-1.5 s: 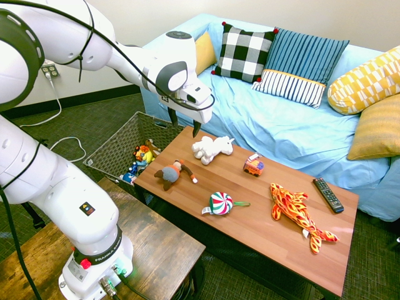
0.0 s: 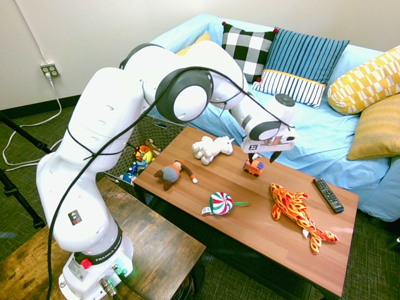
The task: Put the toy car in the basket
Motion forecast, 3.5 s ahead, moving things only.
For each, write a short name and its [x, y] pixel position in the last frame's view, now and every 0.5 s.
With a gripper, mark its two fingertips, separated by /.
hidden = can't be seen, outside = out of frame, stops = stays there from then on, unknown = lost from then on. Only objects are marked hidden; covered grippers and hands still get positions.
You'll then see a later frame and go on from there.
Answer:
orange toy car: [254, 166] [254, 166] [254, 166] [254, 167] [252, 167] [224, 129] [174, 128] [153, 129]
gripper: [272, 162]/[254, 163] [268, 165]/[251, 168] [265, 162]/[249, 167] [263, 162]/[247, 167] [260, 162]/[250, 164] [244, 130]/[235, 132] [170, 115]/[162, 118] [156, 128]/[149, 130]

